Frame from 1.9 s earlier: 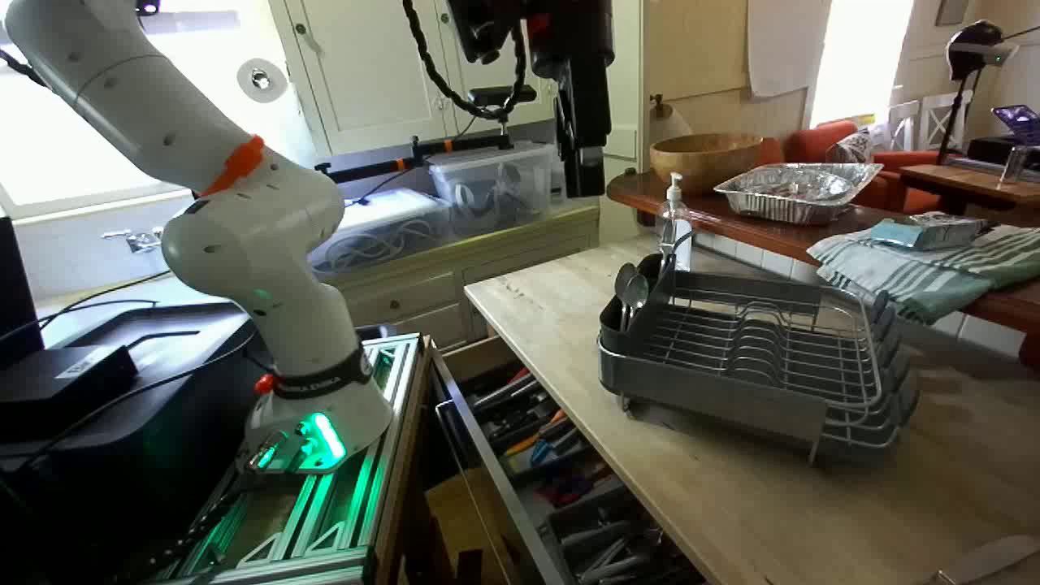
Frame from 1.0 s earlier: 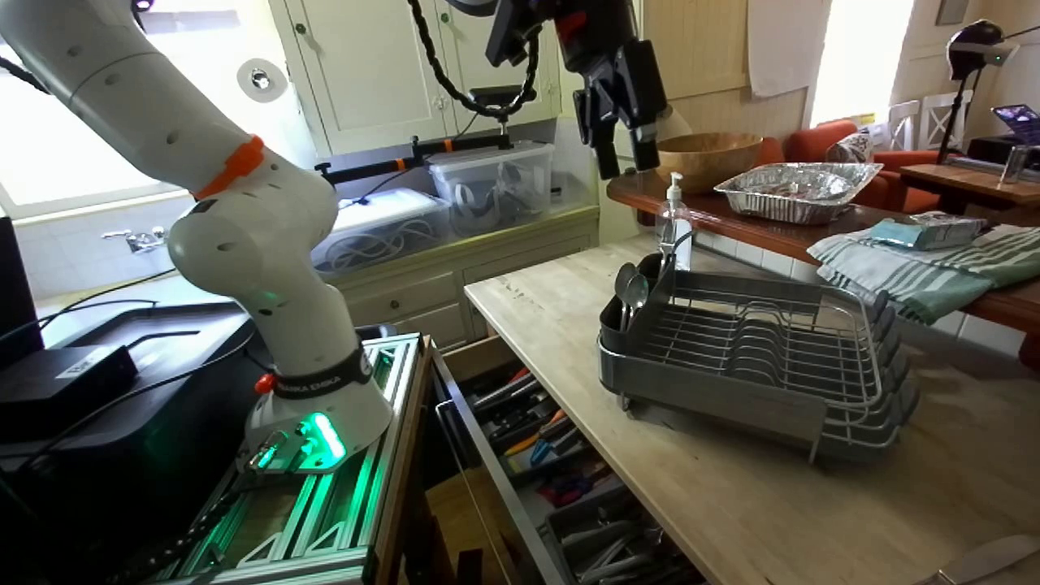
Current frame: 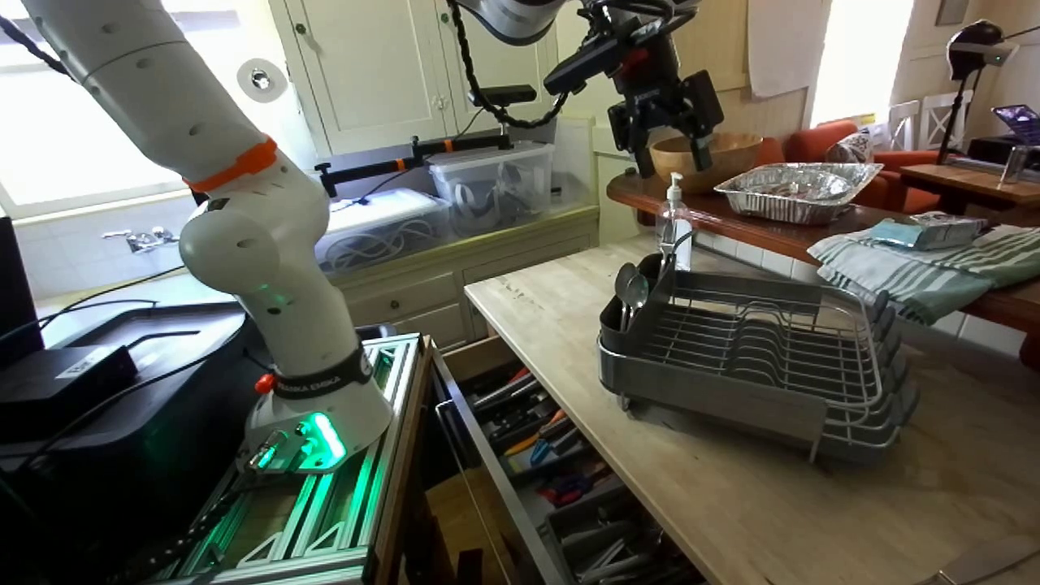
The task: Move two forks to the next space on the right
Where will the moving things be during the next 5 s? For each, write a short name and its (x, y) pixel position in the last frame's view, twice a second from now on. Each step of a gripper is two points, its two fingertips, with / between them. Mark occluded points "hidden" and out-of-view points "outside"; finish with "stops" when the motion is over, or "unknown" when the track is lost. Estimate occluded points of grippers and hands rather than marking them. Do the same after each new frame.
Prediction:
gripper: (704, 169)/(652, 178) (730, 154)/(679, 154) (697, 187)/(652, 177) (689, 208)/(646, 196) (684, 215)/(642, 204) (685, 229)/(643, 219) (698, 224)/(657, 218) (701, 226)/(662, 220) (696, 242)/(658, 231) (689, 247)/(662, 238) (678, 248)/(672, 246)

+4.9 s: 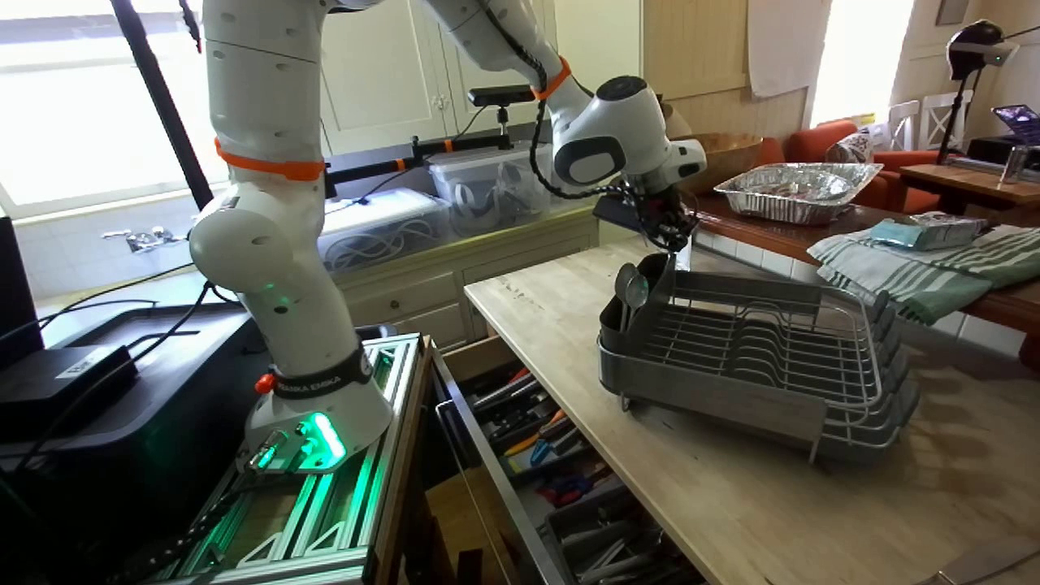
silver fork: (660, 273) (660, 272) (660, 268) (660, 259) (660, 250) (660, 239) (656, 237) (652, 236) (647, 240) (643, 245) (639, 250)
silver fork: (663, 273) (663, 272) (663, 268) (663, 259) (663, 250) (663, 239) (660, 237) (655, 236) (651, 240) (646, 245) (642, 250)
gripper: (679, 249)/(671, 246) (677, 247)/(673, 245) (676, 239)/(672, 237) (677, 228)/(674, 227) (675, 215)/(671, 214) (672, 201)/(668, 201) (668, 197)/(664, 196) (664, 191)/(660, 190) (664, 189)/(660, 189) (661, 193)/(657, 193) (652, 202)/(648, 201)

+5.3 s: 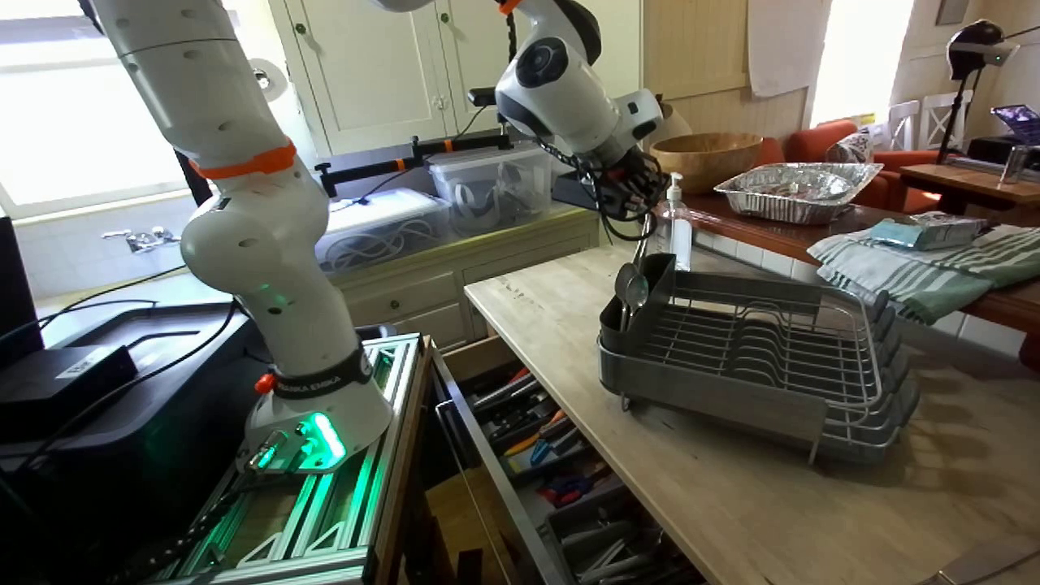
silver fork: (639, 253) (642, 248) (645, 237) (644, 239) (644, 240) (642, 246) (640, 252) (639, 267) (639, 276) (639, 283) (639, 285)
silver fork: (642, 253) (647, 248) (652, 237) (650, 239) (648, 240) (647, 246) (645, 252) (644, 267) (643, 276) (642, 283) (642, 285)
gripper: (654, 203)/(650, 202) (656, 196)/(652, 195) (657, 183)/(653, 183) (657, 179)/(653, 179) (654, 186)/(650, 186) (651, 195)/(646, 195) (651, 200)/(647, 200) (647, 214)/(643, 213) (647, 227)/(643, 227) (647, 239)/(643, 238) (646, 247)/(641, 246)

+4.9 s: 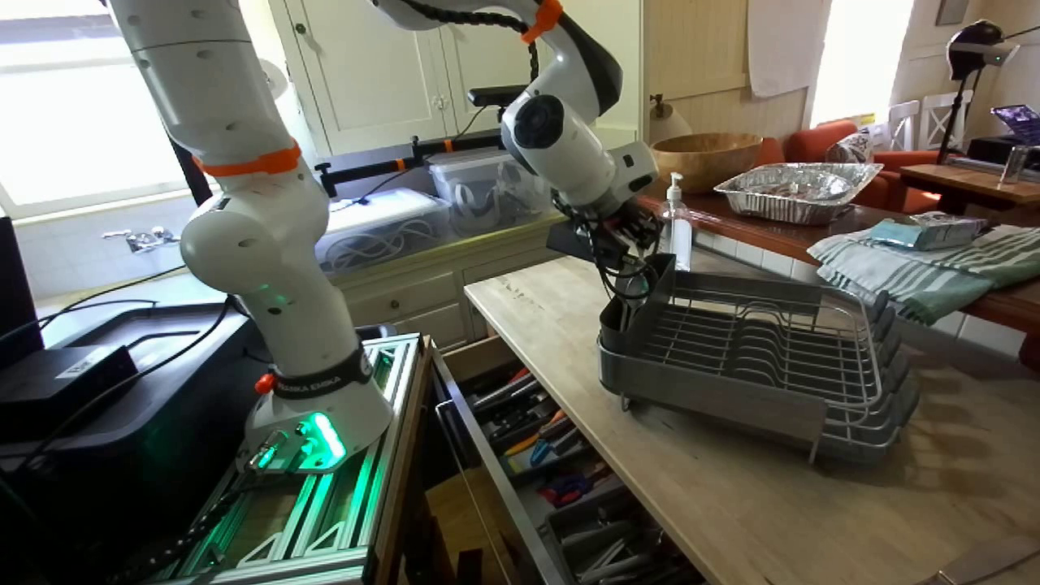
gripper: (646, 245)/(641, 244) (645, 251)/(641, 250) (651, 253)/(638, 250) (667, 249)/(630, 240) (671, 244)/(629, 233) (668, 231)/(627, 218) (661, 223)/(623, 207) (648, 227)/(611, 209) (629, 216)/(592, 198) (615, 206)/(579, 189) (615, 201)/(579, 186)

